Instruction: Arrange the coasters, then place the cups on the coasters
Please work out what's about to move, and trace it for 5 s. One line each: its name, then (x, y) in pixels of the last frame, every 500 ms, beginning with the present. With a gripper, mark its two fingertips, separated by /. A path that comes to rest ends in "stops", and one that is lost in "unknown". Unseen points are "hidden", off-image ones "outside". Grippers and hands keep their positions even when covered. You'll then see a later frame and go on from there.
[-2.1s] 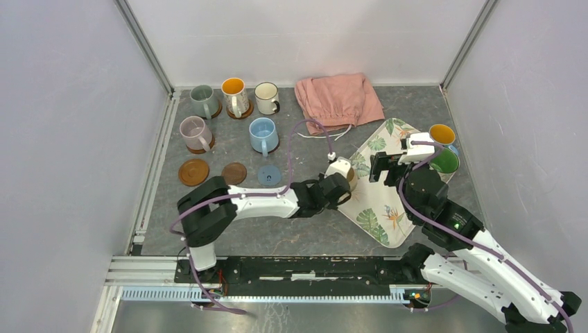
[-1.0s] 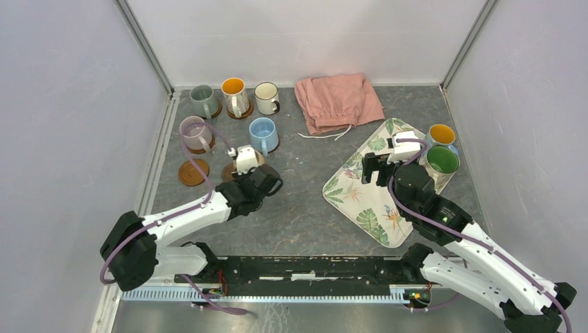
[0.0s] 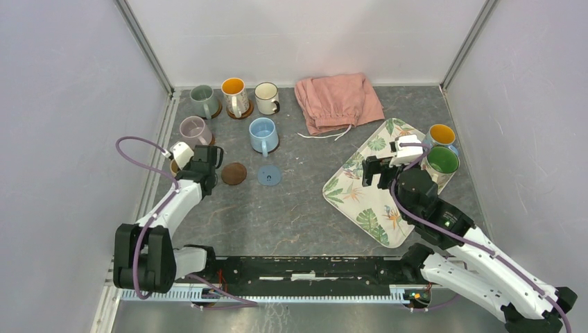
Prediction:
robot's left gripper: (197, 181)/(200, 178) (197, 179)/(201, 176) (197, 178)/(201, 175) (192, 180)/(204, 169) (190, 177)/(209, 159) (212, 163)/(235, 151) (250, 172)/(275, 169) (266, 177)/(290, 179) (268, 178)/(292, 182) stops
robot's right gripper: (363, 161)/(394, 156) (363, 161)/(394, 156) (363, 162)/(394, 156) (364, 161)/(395, 156) (363, 162)/(393, 156) (357, 164)/(388, 158) (362, 169)/(392, 169) (395, 178)/(423, 187) (415, 176)/(441, 189) (418, 172)/(438, 182) (424, 176)/(429, 179)

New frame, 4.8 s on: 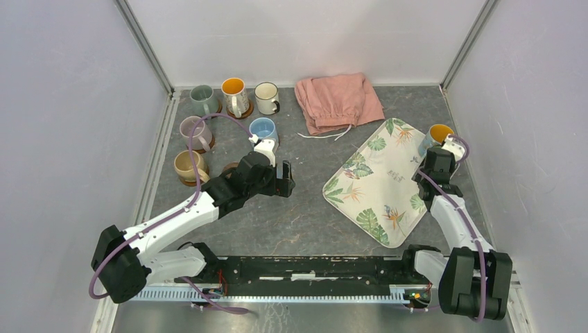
cream mug with green interior: hidden hidden (379, 165) (364, 169) (352, 173) (351, 173) (351, 173) (354, 172) stops
robot's left gripper: (270, 179)/(294, 184) (270, 179)/(294, 183) (270, 179)/(294, 183) (269, 180)/(293, 184) (270, 180)/(294, 184) (275, 184)/(299, 187) (293, 189)/(317, 193) (317, 192)/(341, 200) (340, 191)/(363, 199) (340, 193)/(355, 198) (338, 195)/(349, 199)
robot's right gripper: (422, 174)/(434, 180) (417, 177)/(421, 179) (385, 179)/(389, 180) (360, 187)/(365, 187) (343, 189)/(358, 190) (329, 191)/(348, 190) (343, 176)/(368, 173) (366, 164)/(396, 162) (378, 158)/(411, 158) stops

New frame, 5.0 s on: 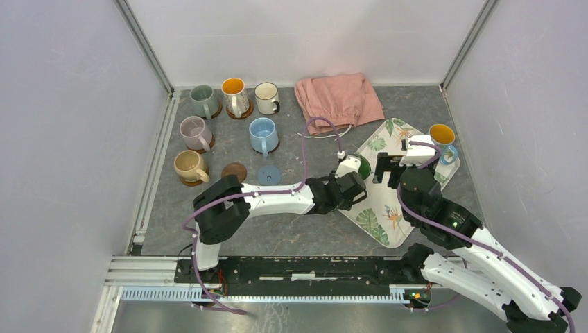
cream mug with green interior: (356, 172) (356, 172) (353, 174) (347, 177) (334, 175) (318, 165) (287, 165) (251, 162) (228, 155) stops
robot's left gripper: (339, 195)/(349, 199) (344, 196)/(347, 197) (338, 197)/(341, 199) (333, 194)/(337, 196) (321, 188)/(325, 189) (310, 180)/(314, 181) (281, 182)/(285, 182) (250, 177)/(254, 176) (230, 169)/(234, 167) (229, 165)/(232, 164) (230, 171)/(234, 169)
robot's right gripper: (379, 158)/(412, 157) (377, 159)/(410, 158) (374, 159)/(407, 157) (372, 158)/(404, 156) (369, 157)/(401, 155) (368, 156)/(400, 154) (364, 156)/(396, 153) (363, 157)/(394, 153) (359, 158)/(390, 153) stops

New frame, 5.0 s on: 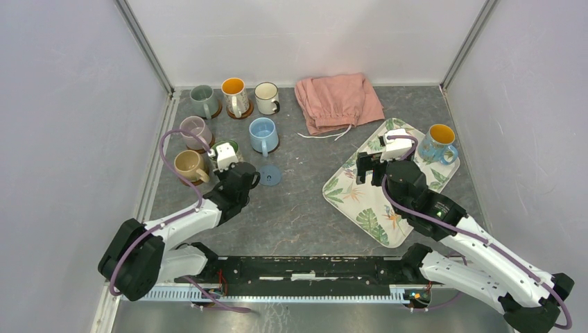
robot's left gripper: (230, 171)/(234, 169) (232, 173)/(236, 171) (238, 178)/(241, 177) (239, 179)/(242, 177) (238, 182)/(241, 181) (234, 177)/(237, 176) (230, 183)/(234, 182) (232, 183)/(236, 182) stops
robot's right gripper: (358, 160)/(388, 154) (357, 163)/(387, 157) (358, 166)/(388, 160) (358, 170)/(388, 163) (358, 172)/(387, 165) (356, 175)/(385, 167) (355, 176)/(384, 168) (354, 176)/(383, 169) stops

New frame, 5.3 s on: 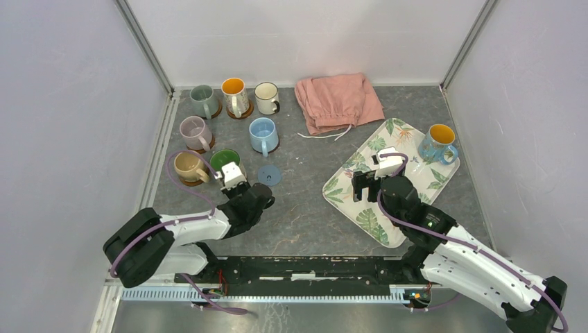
blue mug with orange interior: (438, 143) (438, 143) (438, 143) (438, 143) (438, 143) (438, 143) (438, 143) (438, 143) (433, 143) (420, 141) (418, 139)
robot's left gripper: (236, 182)/(240, 180) (233, 187)/(243, 182) (225, 186)/(249, 175) (232, 178)/(256, 169) (255, 173)/(281, 174) (270, 181)/(293, 187) (272, 182)/(294, 189) stops
robot's right gripper: (352, 179)/(380, 172) (352, 179)/(380, 172) (352, 179)/(380, 172) (351, 179)/(379, 173) (370, 162)/(398, 164) (410, 142)/(438, 153) (442, 128)/(465, 143) (439, 124)/(458, 139) (435, 123)/(453, 138) (407, 127)/(427, 139) (401, 141)/(424, 151)

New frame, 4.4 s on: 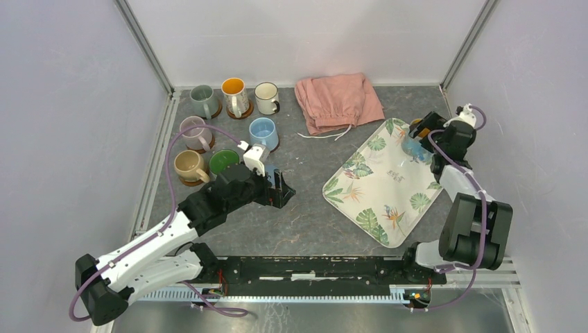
blue mug with orange interior: (420, 141) (418, 139) (416, 138) hidden hidden hidden hidden (394, 134) (363, 136) (316, 146) (279, 159)
robot's left gripper: (273, 184)/(295, 191) (274, 184)/(296, 192) (274, 184)/(296, 192) (274, 185)/(295, 193) (274, 186)/(295, 193) (274, 186)/(295, 193) (274, 185)/(295, 193) (269, 181)/(291, 188) (250, 173)/(275, 176) (220, 163)/(248, 161) (214, 164)/(242, 161)
robot's right gripper: (412, 126)/(431, 138) (400, 139)/(423, 149) (404, 147)/(423, 153) (408, 149)/(422, 153) (407, 147)/(415, 149) (407, 145)/(414, 147) (404, 146)/(410, 147) (397, 144)/(403, 145) (362, 149)/(368, 148) (320, 156)/(325, 154) (288, 168)/(292, 164)

